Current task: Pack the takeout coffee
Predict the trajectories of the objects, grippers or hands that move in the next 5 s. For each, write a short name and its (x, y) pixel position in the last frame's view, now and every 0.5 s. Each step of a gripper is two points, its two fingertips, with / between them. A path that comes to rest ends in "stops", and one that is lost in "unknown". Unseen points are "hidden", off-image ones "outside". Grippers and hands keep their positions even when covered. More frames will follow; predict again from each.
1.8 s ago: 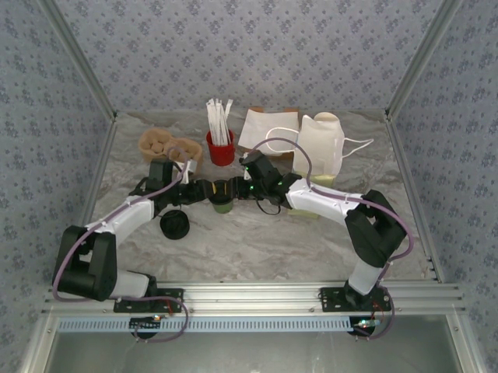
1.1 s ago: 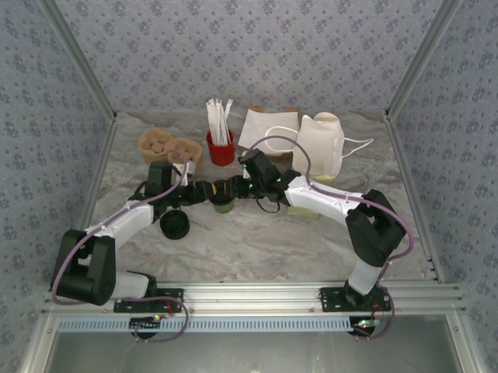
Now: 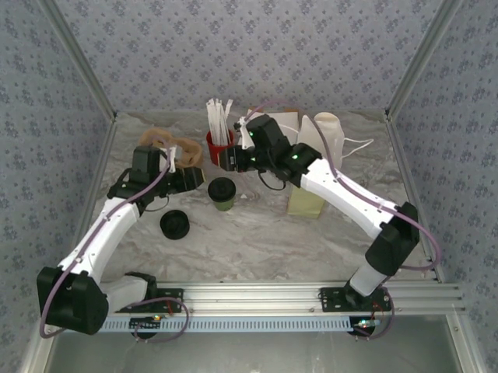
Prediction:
brown pulp cup carrier: (170, 148) (170, 148) (170, 148) (170, 148) (170, 148) (172, 147) (172, 142) (165, 124) (202, 130) (237, 166) (242, 166)
robot's left gripper: (189, 179)/(202, 176) (155, 159)/(173, 154) (128, 156)/(140, 145) (137, 156)/(144, 148) (138, 150)/(143, 143) (143, 149)/(148, 143) (145, 144)/(146, 143) (133, 120)/(134, 119) (166, 113)/(168, 113) (207, 137)/(208, 138) (214, 137)/(216, 137)
robot's right gripper: (221, 159)/(232, 158) (247, 144)/(259, 142) (308, 140)/(320, 140) (319, 142)/(331, 143) (319, 142)/(331, 144) (320, 143)/(331, 144) (319, 144)/(330, 146) (312, 144)/(321, 145) (298, 152)/(306, 147) (268, 172)/(275, 161) (259, 177)/(264, 170)

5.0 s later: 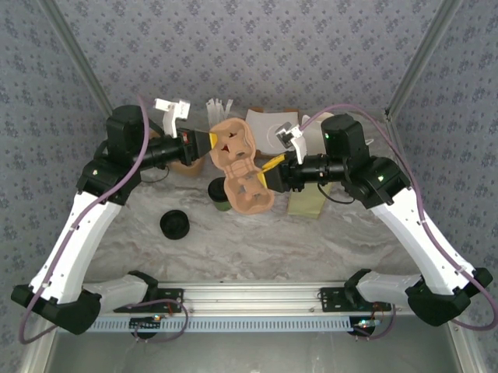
brown pulp cup carrier: (242, 166) (241, 166) (240, 168) (237, 172) (234, 176) (232, 178) (231, 179) (232, 176) (233, 175) (235, 171) (237, 167)
robot's left gripper: (214, 137)/(216, 137) (209, 134)/(221, 136) (192, 144)/(210, 155) (223, 169)/(235, 185) (224, 172)/(234, 189) (217, 166)/(231, 184) (222, 169)/(232, 183) (223, 167)/(235, 183) (224, 168)/(233, 179) (226, 166)/(235, 177) (231, 156)/(239, 166)
robot's right gripper: (258, 177)/(264, 170) (260, 174)/(261, 173) (260, 172)/(261, 171) (247, 175)/(248, 175) (245, 178)/(245, 177) (241, 179)/(242, 179) (240, 178)/(241, 178) (244, 174)/(244, 174) (244, 174)/(245, 173) (278, 152)/(286, 150) (343, 146)/(357, 152)

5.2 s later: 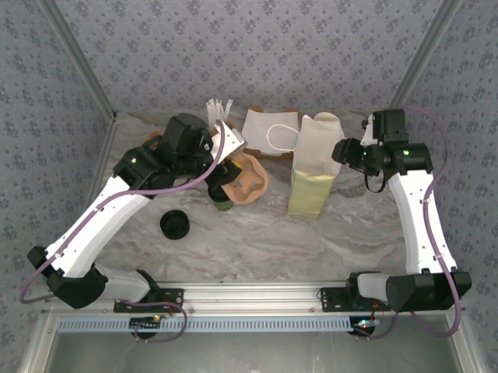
brown pulp cup carrier: (238, 165) (240, 163) (260, 159) (264, 169) (264, 180) (258, 183) (255, 182) (254, 181) (253, 184) (254, 186) (258, 187)
paper bag with white handles: (315, 166) (314, 166) (283, 178) (265, 192) (265, 196) (264, 198) stops
robot's left gripper: (232, 157)/(240, 167) (233, 155)/(241, 166) (256, 152)/(262, 164) (259, 161)/(265, 172) (262, 175)/(267, 184) (255, 179)/(260, 186) (252, 177)/(257, 184) (250, 176)/(255, 183) (250, 181)/(255, 187) (250, 186)/(254, 192) (254, 183)/(258, 189)
robot's right gripper: (337, 154)/(353, 161) (334, 154)/(337, 156) (301, 162)/(303, 162) (285, 171)/(287, 171) (283, 174)/(285, 174) (281, 176)/(282, 176) (279, 178)/(281, 178) (277, 182)/(278, 181) stops

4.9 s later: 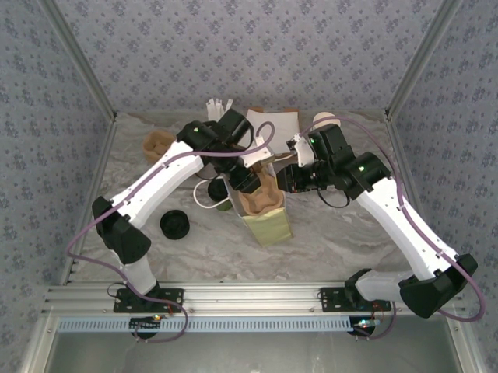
brown pulp cup carrier: (257, 186) (263, 190) (265, 193) (265, 196) (266, 199) (267, 202) (267, 204) (267, 206) stops
paper bag with white handles: (261, 198) (267, 205) (269, 207) (269, 207) (268, 207) (268, 207) (267, 207) (267, 207) (267, 207) (267, 207) (268, 202)
robot's left gripper: (253, 182)/(257, 188) (258, 187)/(262, 194) (261, 190)/(264, 198) (261, 195)/(264, 202) (261, 199)/(263, 206) (260, 205)/(261, 213) (261, 207)/(262, 215) (261, 210)/(263, 218) (261, 213)/(263, 221) (260, 209)/(263, 225) (261, 198)/(265, 218)
robot's right gripper: (276, 183)/(279, 182) (282, 182)/(286, 182) (289, 180)/(295, 182) (301, 176)/(303, 177) stops

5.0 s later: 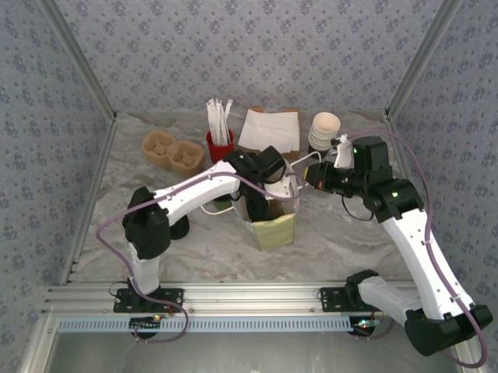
brown pulp cup carrier: (268, 208) (270, 210) (272, 211) (275, 209) (279, 209) (283, 208) stops
paper bag with white handles: (268, 202) (273, 205) (278, 206) (282, 204) (285, 203) (289, 202) stops
robot's left gripper: (261, 197)/(265, 218) (264, 185)/(269, 208) (264, 149)/(278, 173) (200, 123)/(233, 134) (193, 165)/(224, 171) (202, 179)/(230, 183) (209, 184)/(233, 187) (210, 188)/(232, 191) stops
robot's right gripper: (304, 174)/(305, 175) (304, 174)/(305, 175) (305, 179)/(306, 180) (322, 175)/(323, 176) (319, 175)/(330, 180) (310, 179)/(319, 182) stops

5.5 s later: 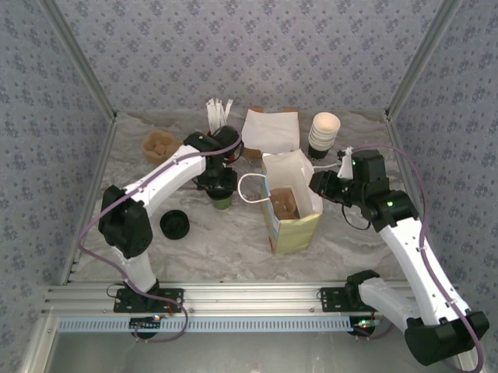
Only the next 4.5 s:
brown pulp cup carrier: (284, 207) (270, 210) (256, 208) (247, 203) (252, 200) stops
paper bag with white handles: (290, 201) (274, 205) (260, 204) (250, 199) (251, 196) (256, 198) (256, 200) (256, 201) (255, 202) (252, 204)
green coffee cup with black lid: (220, 192) (203, 167) (204, 149) (218, 141) (237, 155) (251, 166) (254, 171) (258, 176) (250, 185) (243, 192)
robot's left gripper: (209, 188)/(229, 188) (192, 164)/(213, 164) (180, 137)/(203, 137) (197, 139)/(219, 141) (217, 151)/(238, 155) (237, 161)/(256, 166) (243, 164)/(262, 170) (245, 168)/(264, 174) (243, 172)/(261, 178) (232, 183)/(249, 188)
robot's right gripper: (310, 181)/(314, 184) (292, 187)/(295, 188) (278, 186)/(280, 187) (270, 177)/(272, 178) (269, 173)/(274, 175) (275, 175)/(283, 179) (278, 185)/(283, 187) (279, 188)/(281, 189) stops

